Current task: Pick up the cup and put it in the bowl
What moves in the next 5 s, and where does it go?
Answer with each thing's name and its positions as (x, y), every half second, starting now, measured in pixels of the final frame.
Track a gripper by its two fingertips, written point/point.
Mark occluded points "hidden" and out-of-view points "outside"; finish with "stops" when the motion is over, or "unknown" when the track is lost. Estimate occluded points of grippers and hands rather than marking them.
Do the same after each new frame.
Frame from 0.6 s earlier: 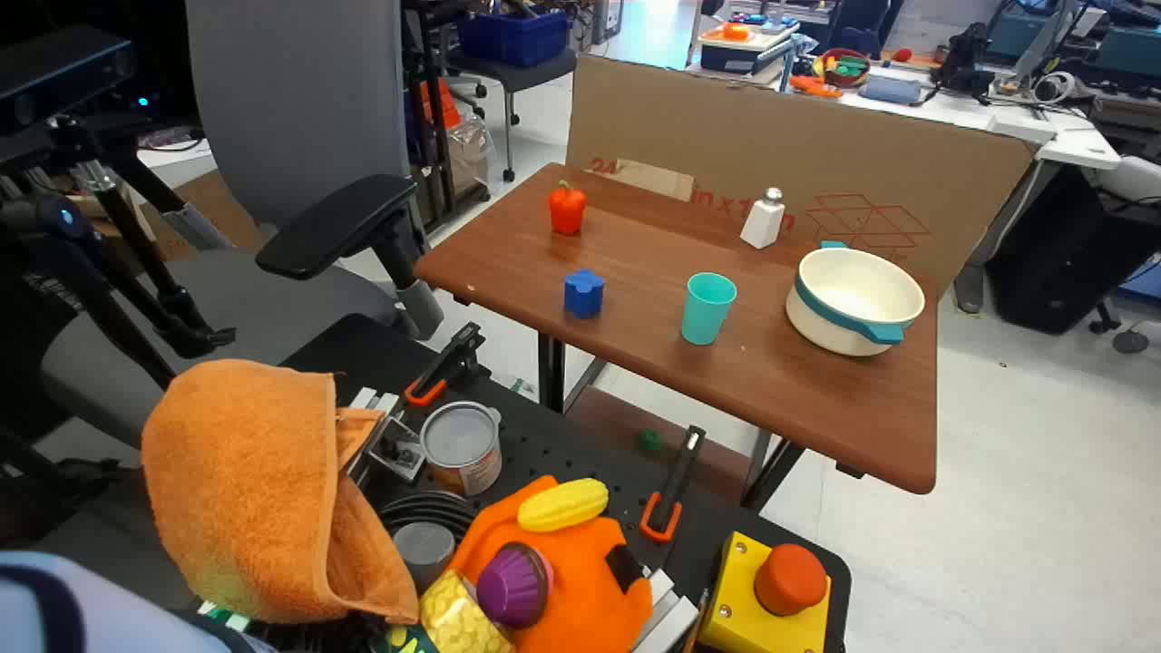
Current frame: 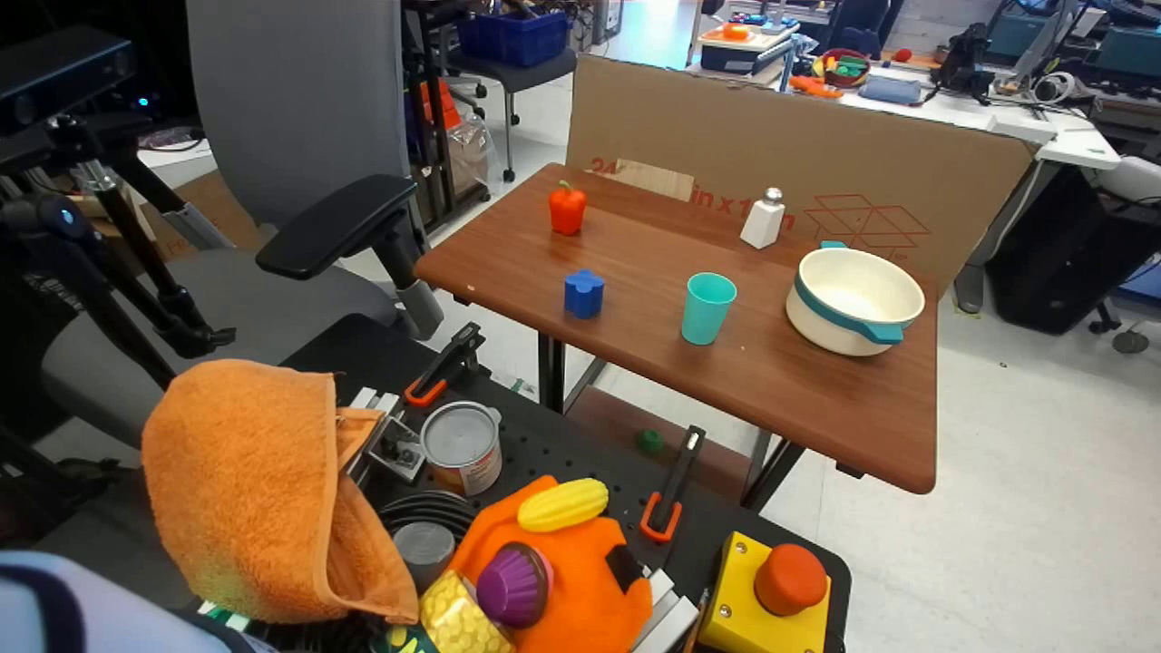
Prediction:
teal plastic cup: (708, 308) (708, 308) (708, 308) (708, 308) (708, 308) (708, 308) (717, 301) (751, 272) (821, 227) (879, 200) (870, 234)
gripper: (711, 8)/outside (730, 28)/(601, 4) (776, 122)/(669, 100) (767, 208)/(679, 184) (768, 263)/(687, 241) (758, 298)/(678, 277) (736, 312)/(691, 300) (755, 287)/(719, 278) (863, 210)/(819, 198) (908, 200)/(864, 187) (893, 238)/(854, 225)

